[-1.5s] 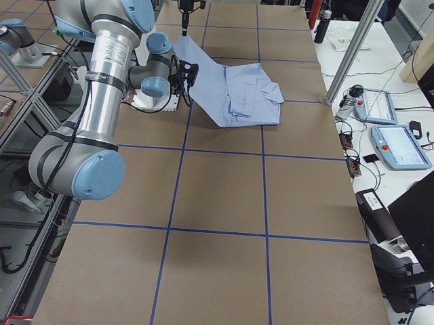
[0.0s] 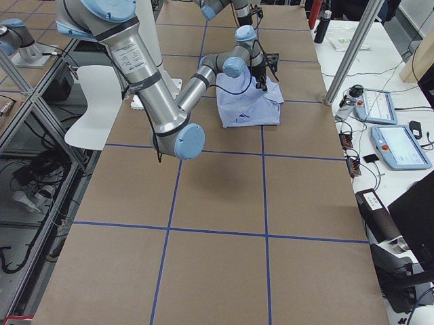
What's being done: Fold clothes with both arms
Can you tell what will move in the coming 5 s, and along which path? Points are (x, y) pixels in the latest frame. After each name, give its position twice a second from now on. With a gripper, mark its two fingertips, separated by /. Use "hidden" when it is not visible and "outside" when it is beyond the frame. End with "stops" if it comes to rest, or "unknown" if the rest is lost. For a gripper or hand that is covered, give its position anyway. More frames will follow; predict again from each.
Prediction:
robot's left gripper: (252, 47)/(252, 47) (258, 41)/(258, 41) (259, 43)/(259, 43) (262, 53)/(262, 53) (261, 60)/(261, 60) (258, 57)/(257, 61) (241, 54)/(238, 58) (226, 63)/(224, 66) (222, 67)/(221, 70) (221, 68)/(221, 69) (228, 63)/(228, 63)
robot's right gripper: (265, 90)/(265, 90) (279, 78)/(279, 78) (280, 80)/(280, 80) (279, 93)/(279, 93) (276, 108)/(276, 108) (276, 104)/(276, 108) (274, 100)/(273, 113) (274, 100)/(273, 113) (273, 100)/(273, 113) (273, 98)/(272, 112) (271, 97)/(270, 111)

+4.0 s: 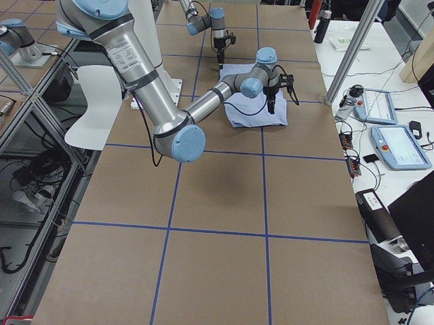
light blue shirt: (254, 97) (253, 95) (252, 94) (257, 91) (266, 87) (275, 84) stops
robot's left gripper: (223, 67)/(221, 70) (221, 68)/(221, 69) (227, 64)/(227, 64) (253, 57)/(253, 57) (283, 56)/(283, 57) (298, 56)/(297, 57) (292, 45)/(289, 52) (281, 42)/(278, 48) stops
robot's right gripper: (274, 100)/(273, 113) (273, 98)/(272, 112) (271, 97)/(271, 111) (269, 96)/(268, 110) (268, 96)/(267, 109) (265, 92)/(263, 105) (258, 86)/(253, 99) (247, 90)/(240, 100) (245, 96)/(237, 103) (243, 98)/(236, 104) (242, 99)/(234, 105)

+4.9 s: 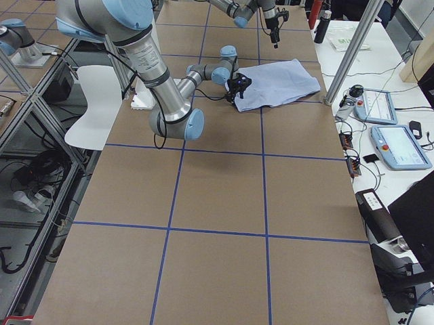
light blue shirt: (274, 84) (274, 84) (275, 84) (272, 85) (268, 86) (263, 87) (263, 87) (263, 87) (254, 89) (243, 90) (238, 92)
robot's left gripper: (278, 43)/(276, 49) (278, 43)/(276, 49) (278, 43)/(275, 49) (273, 48)/(271, 53) (246, 58)/(244, 61) (220, 68)/(220, 71) (212, 72)/(214, 75) (213, 75)/(213, 76) (210, 72)/(210, 72) (202, 60)/(202, 60) (203, 52)/(203, 52)
robot's right gripper: (242, 99)/(234, 105) (242, 100)/(236, 105) (240, 101)/(239, 101) (237, 99)/(237, 99) (226, 95)/(226, 96) (224, 95)/(224, 95) (224, 95)/(224, 95) (224, 96)/(224, 96) (217, 94)/(217, 94) (200, 82)/(199, 82) (202, 81)/(201, 81)

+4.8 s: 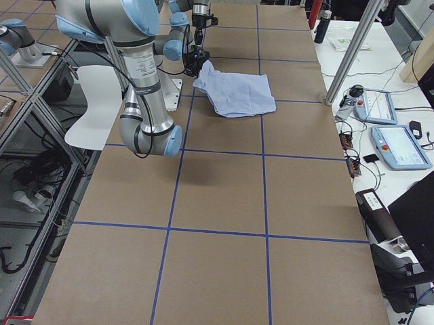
light blue shirt: (237, 91) (241, 92) (245, 93) (248, 94) (251, 94) (253, 94) stops
robot's left gripper: (198, 53)/(198, 53) (217, 53)/(217, 53) (238, 57)/(238, 57) (251, 63)/(251, 63) (258, 69)/(258, 69) (261, 70)/(261, 70) (265, 60)/(265, 64) (260, 41)/(258, 47) (262, 17)/(257, 24) outside/(250, 1) outside
robot's right gripper: (199, 80)/(198, 80) (212, 82)/(212, 82) (233, 82)/(232, 82) (257, 85)/(257, 85) (266, 90)/(266, 91) (271, 93)/(270, 93) (278, 84)/(274, 92) (280, 86)/(277, 97) (276, 117)/(280, 130) (259, 166)/(266, 185) (223, 204)/(227, 227)

